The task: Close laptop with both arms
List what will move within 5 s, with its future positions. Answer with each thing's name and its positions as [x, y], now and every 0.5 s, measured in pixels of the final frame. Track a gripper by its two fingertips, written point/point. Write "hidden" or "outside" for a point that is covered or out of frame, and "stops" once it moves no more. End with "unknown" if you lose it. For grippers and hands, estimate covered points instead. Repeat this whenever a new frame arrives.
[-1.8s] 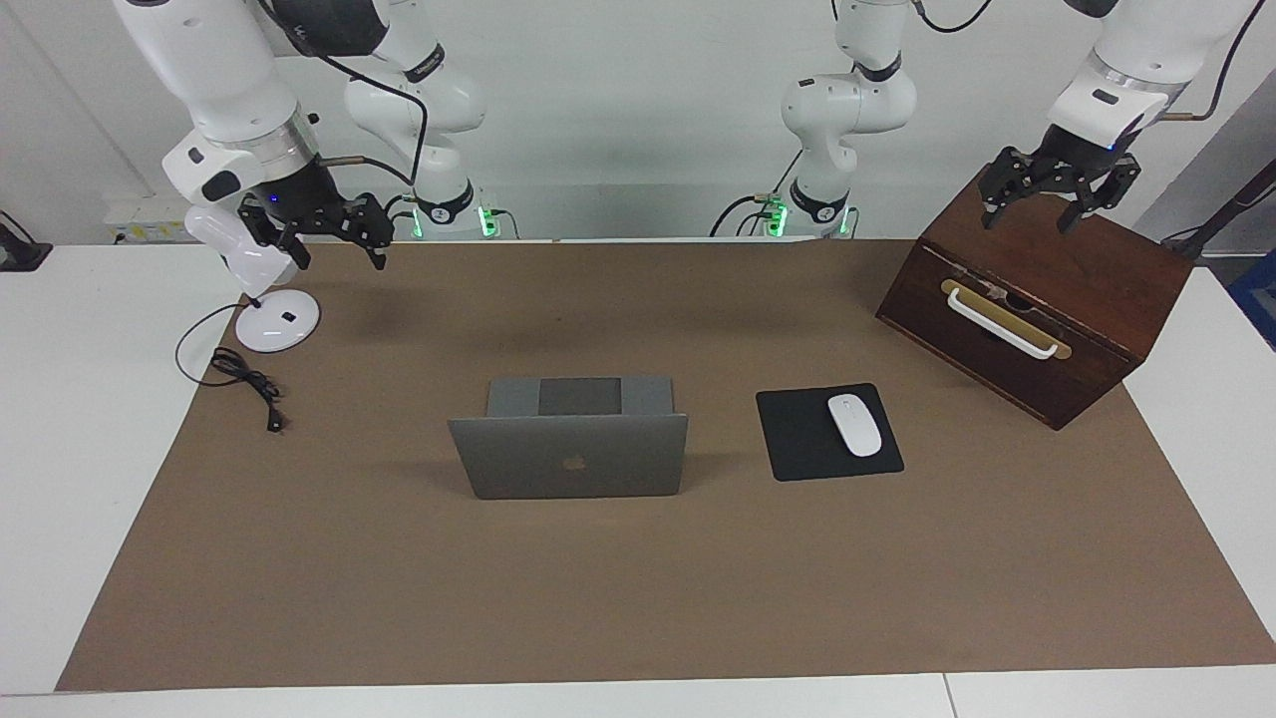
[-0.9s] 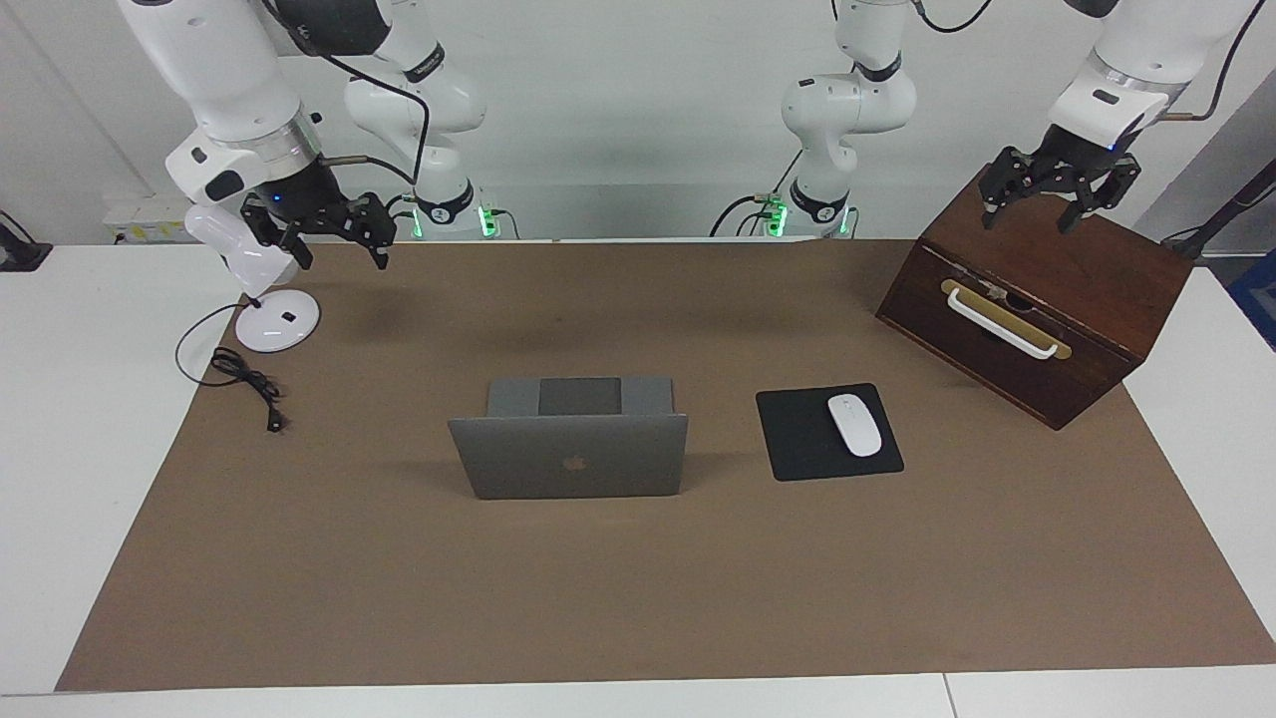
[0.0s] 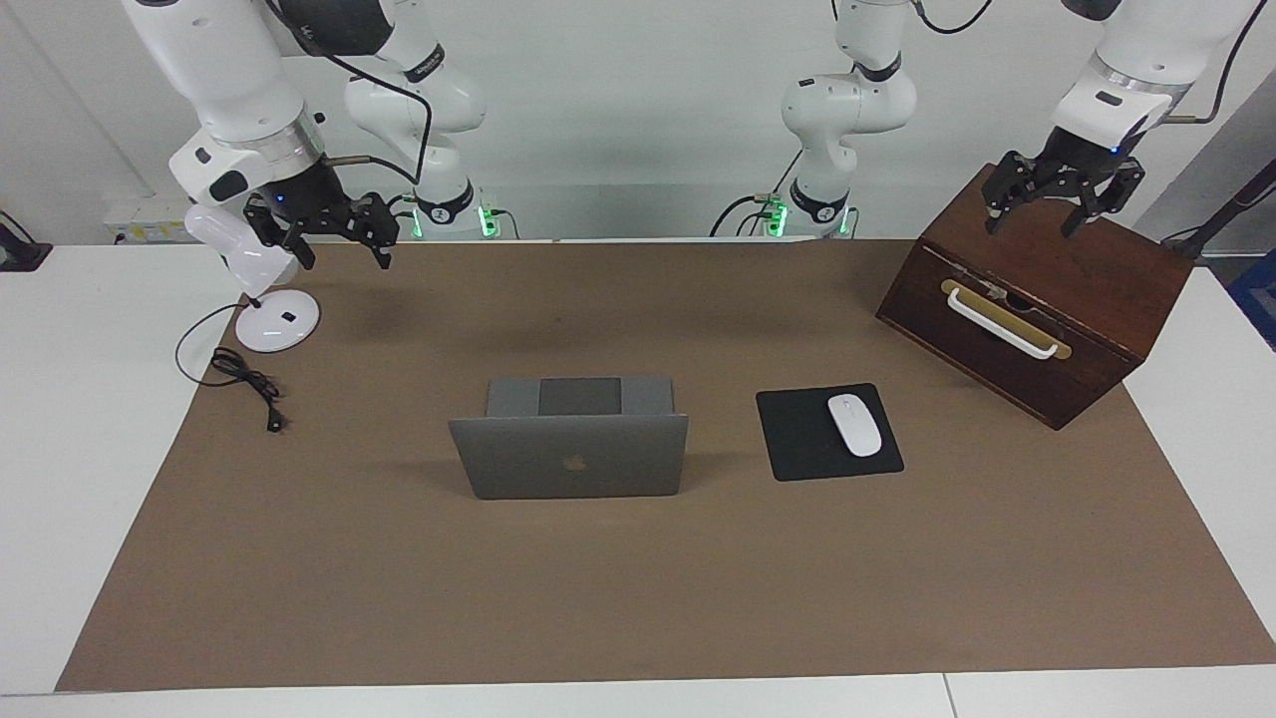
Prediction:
robot's right gripper: [312, 265]/[382, 265] [313, 265]/[383, 265] [314, 265]/[384, 265] [317, 266]/[387, 266] [320, 267]/[389, 266] [320, 267]/[390, 267] [326, 272]/[395, 271] [343, 284]/[406, 282] [355, 288]/[413, 284] [370, 304]/[429, 299] [417, 334]/[447, 328]

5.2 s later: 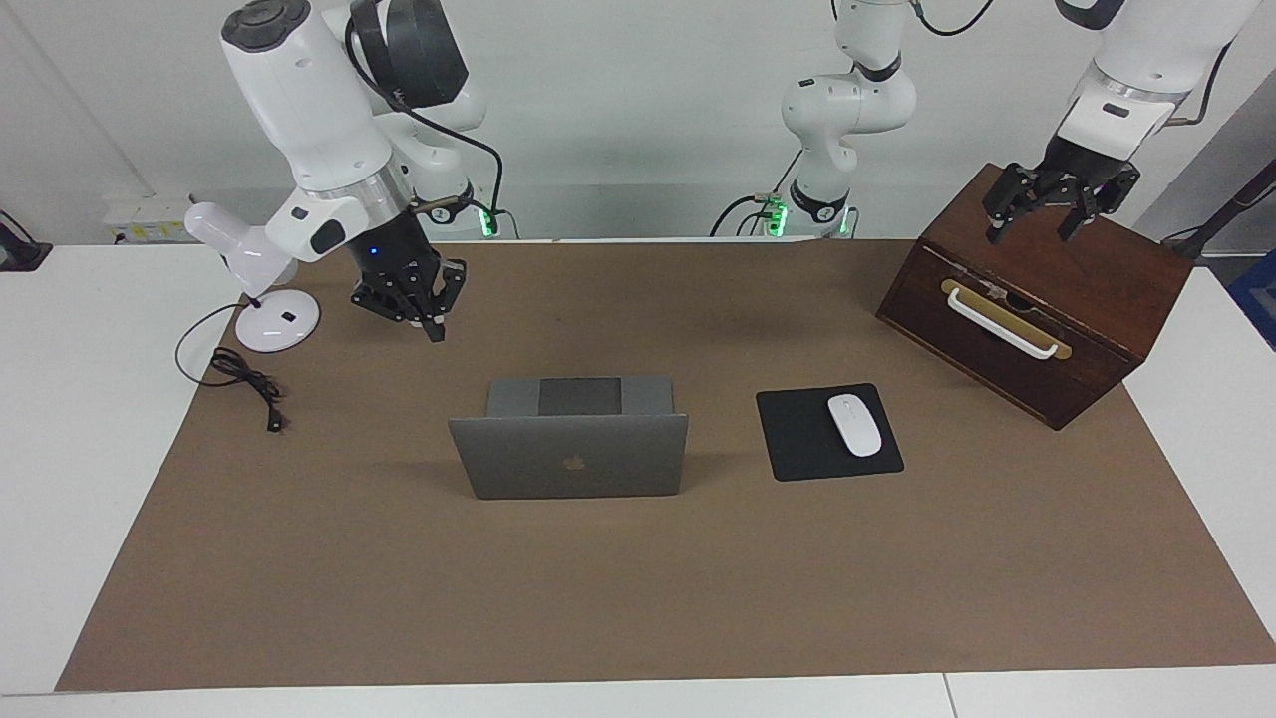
robot's left gripper: [997, 238]/[1064, 234] [997, 238]/[1063, 234] [997, 235]/[1063, 232] [996, 231]/[1063, 228] [999, 238]/[1018, 238] [923, 261]/[924, 261] [783, 282]/[783, 283] [702, 303]/[702, 304] [663, 357]/[663, 357] [660, 387]/[660, 388] [659, 396]/[660, 396]
robot's right gripper: [435, 337]/[437, 337] [435, 343]/[436, 343] [453, 385]/[453, 385] [454, 407]/[454, 407] [454, 409]/[455, 409] [460, 420]/[461, 419] [465, 426]/[465, 426] [474, 428]/[474, 428] [476, 430]/[476, 430] stops

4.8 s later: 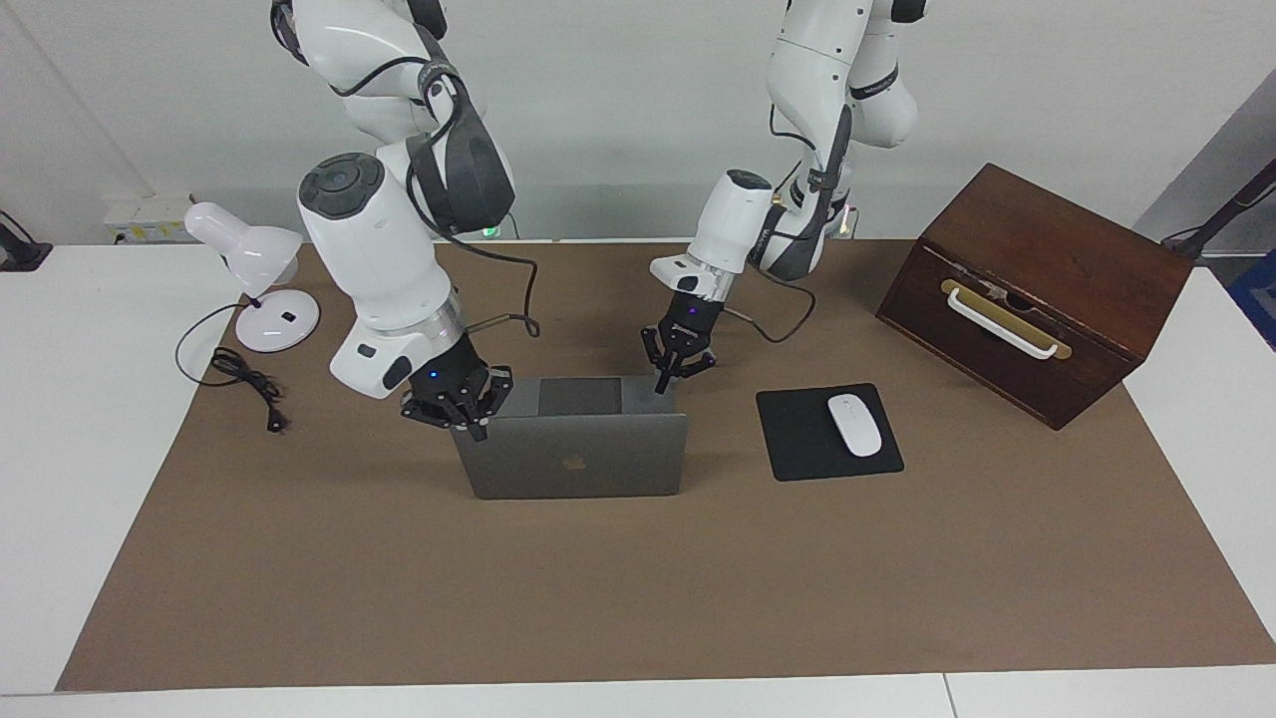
robot's right gripper: [478, 435]/[478, 435] [480, 446]/[481, 446] [497, 451]/[498, 451] [502, 452]/[503, 452] [515, 439]/[516, 438] [526, 420]/[526, 420] [519, 401]/[519, 401] [513, 388]/[514, 388] stops

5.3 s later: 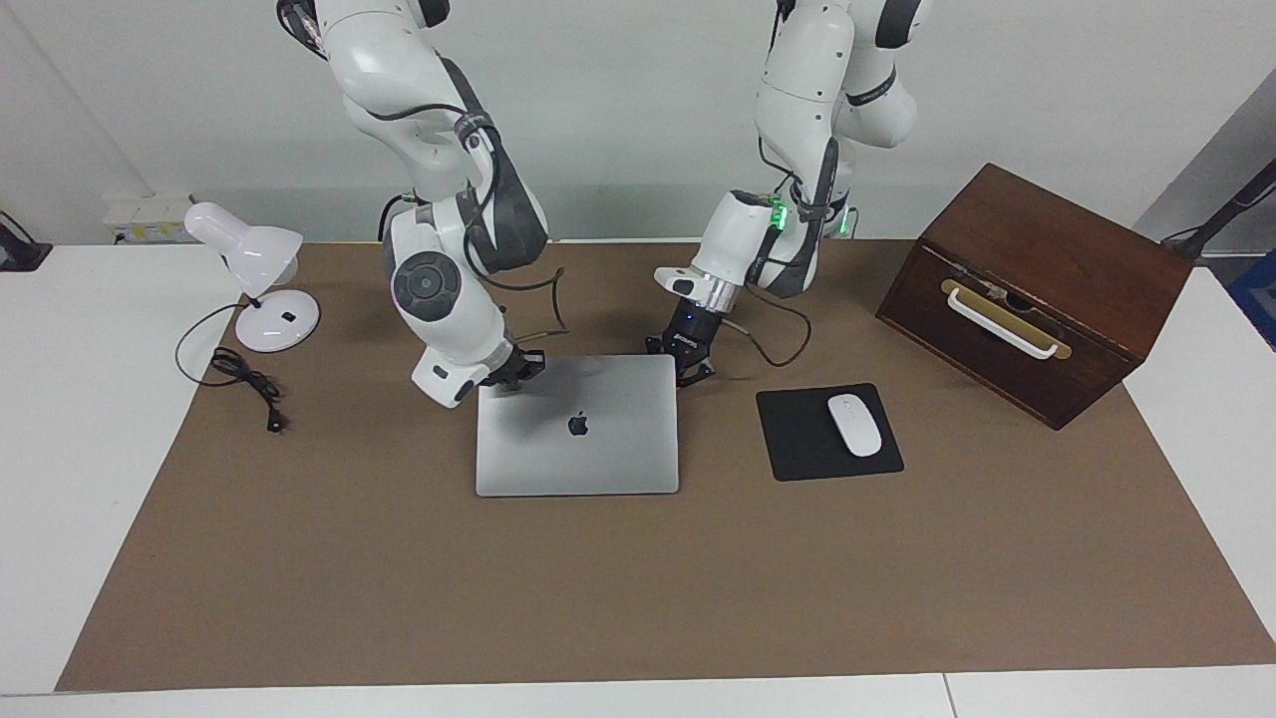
robot's left gripper: [660, 404]/[660, 404] [662, 401]/[663, 401] [663, 400]/[663, 401] [663, 400]/[664, 400] [664, 400]/[664, 400] [664, 400]/[664, 400] [664, 400]/[664, 400] [664, 400]/[664, 400] [664, 400]/[664, 400] [670, 396]/[670, 397] [690, 380]/[691, 380]

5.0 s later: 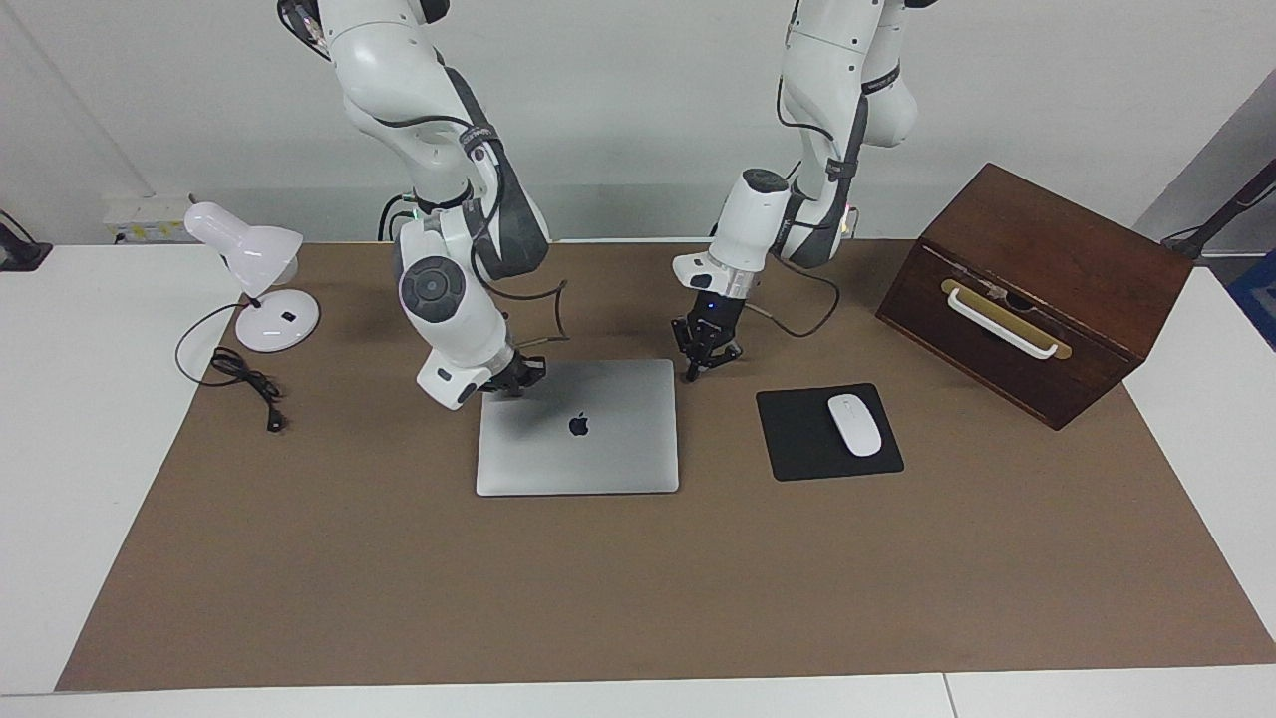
robot's left gripper: [691, 378]/[692, 378] [714, 346]/[715, 347] [745, 326]/[746, 327] [801, 302]/[801, 302] [860, 283]/[861, 284] [922, 259]/[923, 259] [971, 244]/[971, 244] [978, 236]/[993, 238] [963, 222]/[1032, 228] [992, 236]/[1062, 240] [989, 251]/[1058, 255]
robot's right gripper: [515, 393]/[516, 393] [515, 393]/[516, 393] [515, 393]/[516, 393] [507, 379]/[507, 379] [472, 358]/[473, 358] [414, 307]/[428, 306] [350, 270]/[419, 270] [328, 252]/[400, 254] [298, 257]/[370, 258] [258, 259]/[330, 262] [263, 262]/[335, 264]

